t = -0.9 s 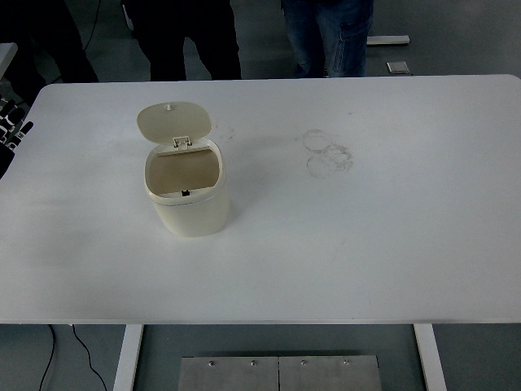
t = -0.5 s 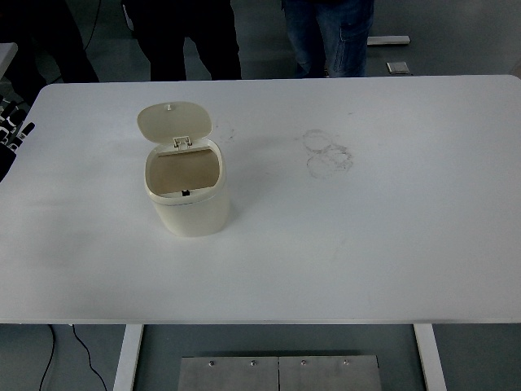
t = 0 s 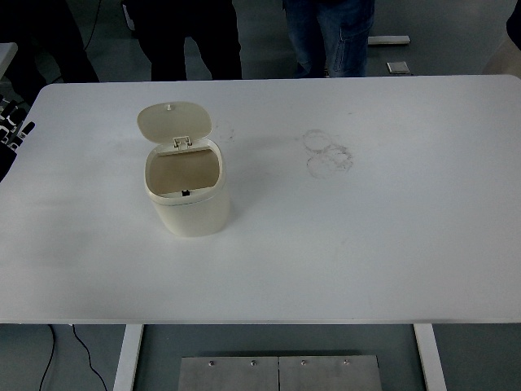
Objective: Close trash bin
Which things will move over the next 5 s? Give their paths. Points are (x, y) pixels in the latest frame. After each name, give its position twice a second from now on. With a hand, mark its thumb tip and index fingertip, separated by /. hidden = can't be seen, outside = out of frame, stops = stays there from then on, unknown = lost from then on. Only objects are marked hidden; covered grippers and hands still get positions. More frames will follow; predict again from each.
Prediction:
cream trash bin lid: (174, 123) (174, 123) (174, 123) (174, 123) (174, 123) (174, 123) (174, 123) (174, 123) (175, 128) (177, 140) (180, 154)
black and white robot hand: (24, 111)/(2, 97) (27, 112)/(5, 97) (31, 95)/(14, 75) (67, 60)/(47, 20) (144, 90)/(126, 74) (158, 112)/(151, 82) (165, 119)/(162, 88) (177, 137)/(172, 102) (187, 147)/(183, 109) (186, 166)/(184, 130) (186, 184)/(185, 151)

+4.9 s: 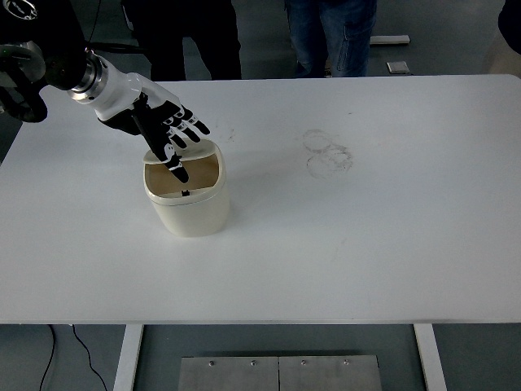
cream trash bin lid: (179, 152) (182, 163) (183, 168) stops
black and white robot hand: (186, 181)/(186, 147) (182, 201)/(182, 166) (178, 209)/(180, 175) (174, 213)/(177, 179) (178, 187)/(177, 149) (161, 96)/(155, 70) (118, 58)/(103, 29) (72, 42)/(52, 18) (47, 64)/(27, 51) (50, 89)/(27, 80) (43, 97)/(17, 85)

